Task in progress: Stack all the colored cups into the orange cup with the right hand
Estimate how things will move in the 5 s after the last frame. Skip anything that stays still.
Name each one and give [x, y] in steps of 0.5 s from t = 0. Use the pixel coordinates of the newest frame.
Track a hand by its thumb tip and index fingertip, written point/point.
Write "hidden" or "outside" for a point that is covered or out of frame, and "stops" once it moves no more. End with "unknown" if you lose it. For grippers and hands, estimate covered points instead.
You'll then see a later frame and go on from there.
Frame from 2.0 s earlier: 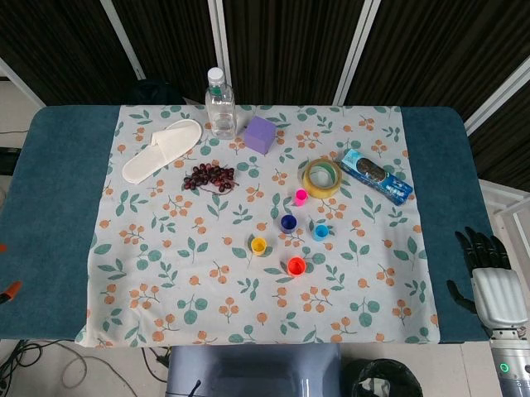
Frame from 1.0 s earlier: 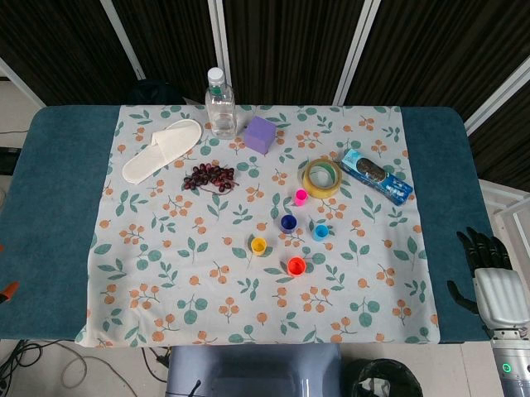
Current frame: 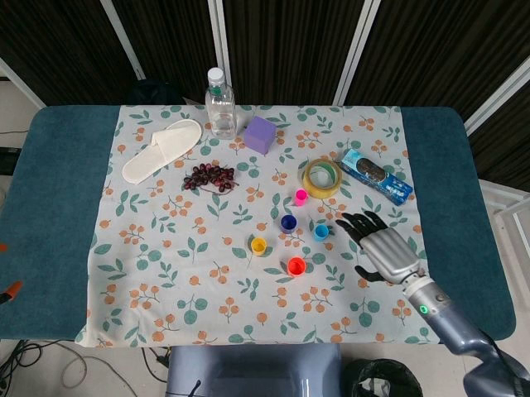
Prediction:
dark blue cup: [288, 224] [288, 224] [288, 224] [288, 224] [288, 224] [288, 224] [288, 224] [287, 225] [283, 232] [296, 256] [296, 268]
right robot hand: [356, 267]/[336, 221] [302, 255]/[282, 213] [285, 237]/[272, 208] [286, 233]/[277, 207] [289, 233]/[280, 211] [290, 233]/[283, 213] [290, 233]/[284, 214] [288, 232]/[282, 215] [286, 241]/[278, 222] [301, 265]/[290, 246] [301, 277]/[290, 259]

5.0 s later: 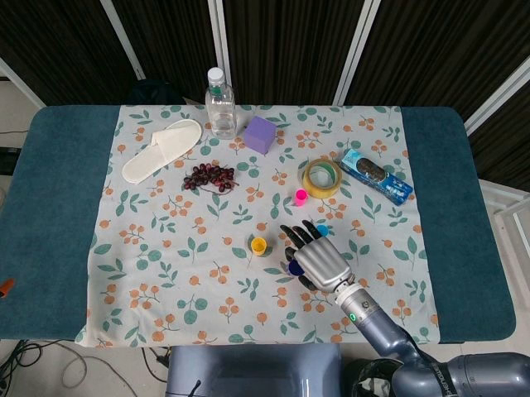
right robot hand: [301, 277]/[290, 259] [301, 274]/[291, 255] [301, 276]/[291, 257] [301, 275]/[291, 257] [302, 276]/[283, 243] [285, 262]/[268, 233] [270, 255]/[256, 231] [266, 255]/[255, 235] stops

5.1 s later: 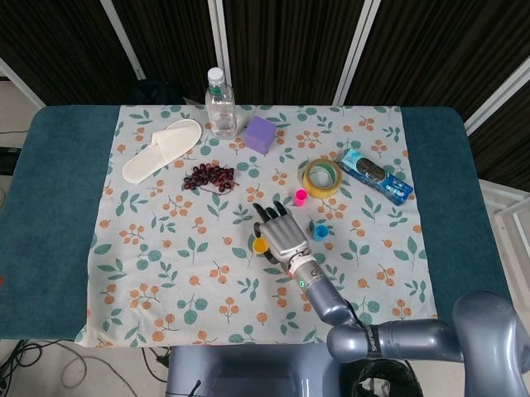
yellow cup: [261, 246] [290, 251] [298, 264] [301, 265] [298, 267] stops
right robot hand: [267, 253]/[258, 236] [296, 261]/[287, 241] [305, 272]/[296, 253] [307, 273]/[298, 255] [310, 264]/[300, 241] [317, 248]/[306, 219] [327, 238]/[319, 213] [325, 241]/[318, 220] [325, 241]/[319, 222] [322, 241]/[317, 224] [320, 243]/[315, 227]

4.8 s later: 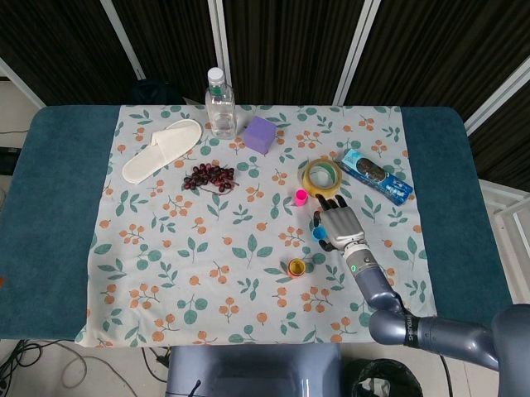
light blue cup: [320, 234] [316, 237] [308, 261] [304, 264] [302, 266] [299, 267] stops
right robot hand: [321, 241]/[316, 226] [319, 245]/[312, 228] [314, 270]/[305, 252] [310, 273]/[300, 255] [307, 275]/[298, 257] [308, 274]/[293, 245] [300, 247]/[287, 218] [288, 218]/[279, 194] [291, 206]/[284, 184] [298, 204]/[293, 184] [300, 204]/[297, 187]

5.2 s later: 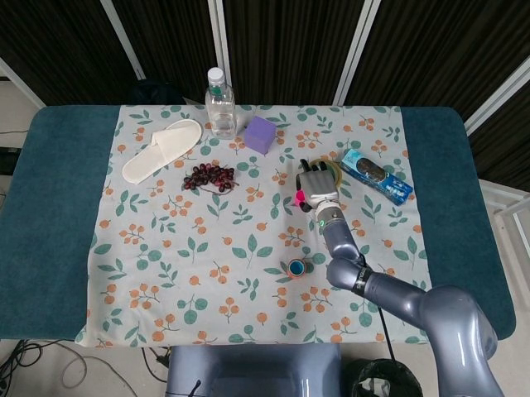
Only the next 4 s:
pink cup: [301, 198] [298, 198] [299, 231] [306, 260] [305, 265] [302, 267] [297, 267] stops
right robot hand: [301, 203]/[299, 189] [300, 203]/[296, 189] [303, 238]/[296, 222] [310, 268]/[302, 251] [309, 274]/[300, 257] [306, 275]/[298, 258] [308, 275]/[288, 239] [344, 263]/[329, 216] [407, 283]/[406, 234]

